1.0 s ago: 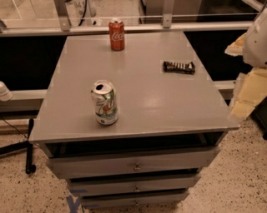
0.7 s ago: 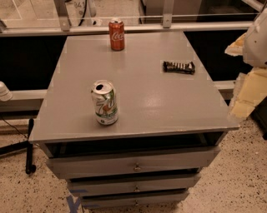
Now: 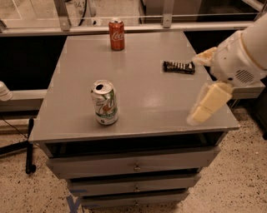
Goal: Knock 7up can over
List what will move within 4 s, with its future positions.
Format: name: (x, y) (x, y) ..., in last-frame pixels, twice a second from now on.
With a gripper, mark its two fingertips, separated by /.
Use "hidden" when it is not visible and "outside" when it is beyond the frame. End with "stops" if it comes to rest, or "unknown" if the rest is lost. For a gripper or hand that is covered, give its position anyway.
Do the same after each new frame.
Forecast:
white and green 7up can: (105, 103) (105, 103) (105, 103) (105, 103) (104, 100) (104, 94) (107, 86) (110, 78) (116, 73)
robot gripper with yellow fingers: (189, 121)/(193, 60) (152, 121)/(164, 67) (114, 121)/(136, 74) (95, 121)/(121, 77) (88, 111)/(116, 71) (90, 97)/(117, 61) (97, 81)/(126, 47) (104, 65)/(135, 33) (124, 67)/(151, 34)

